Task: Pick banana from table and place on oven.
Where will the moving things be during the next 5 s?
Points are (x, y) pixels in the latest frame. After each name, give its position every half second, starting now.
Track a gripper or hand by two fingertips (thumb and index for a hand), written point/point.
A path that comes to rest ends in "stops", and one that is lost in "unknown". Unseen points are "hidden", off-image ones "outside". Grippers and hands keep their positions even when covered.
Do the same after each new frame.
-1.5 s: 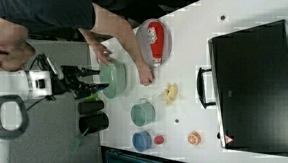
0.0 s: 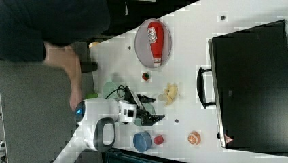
peeled plush banana: (169, 94) (170, 94) (170, 94) (164, 93) (152, 92) (126, 88) (131, 89) (216, 101) (237, 103) stops
black robot gripper: (165, 117)/(156, 100) (170, 111)/(161, 97) (175, 105)/(167, 93) (170, 100)/(162, 91) (157, 95)/(150, 88) (132, 90)/(123, 85) (138, 92)/(126, 86) (225, 106)/(213, 97) (243, 113)/(232, 100) (215, 94)/(203, 75) (154, 103)/(142, 82)
human hand on the right: (81, 104)/(76, 112) (100, 70)/(95, 76) (120, 36)/(115, 41) outside outside outside outside outside outside outside outside

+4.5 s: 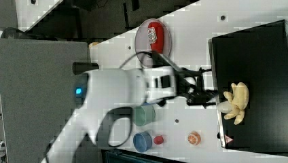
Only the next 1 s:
black robot gripper: (218, 93)/(205, 75) (156, 102)/(144, 82) (95, 111)/(84, 89)

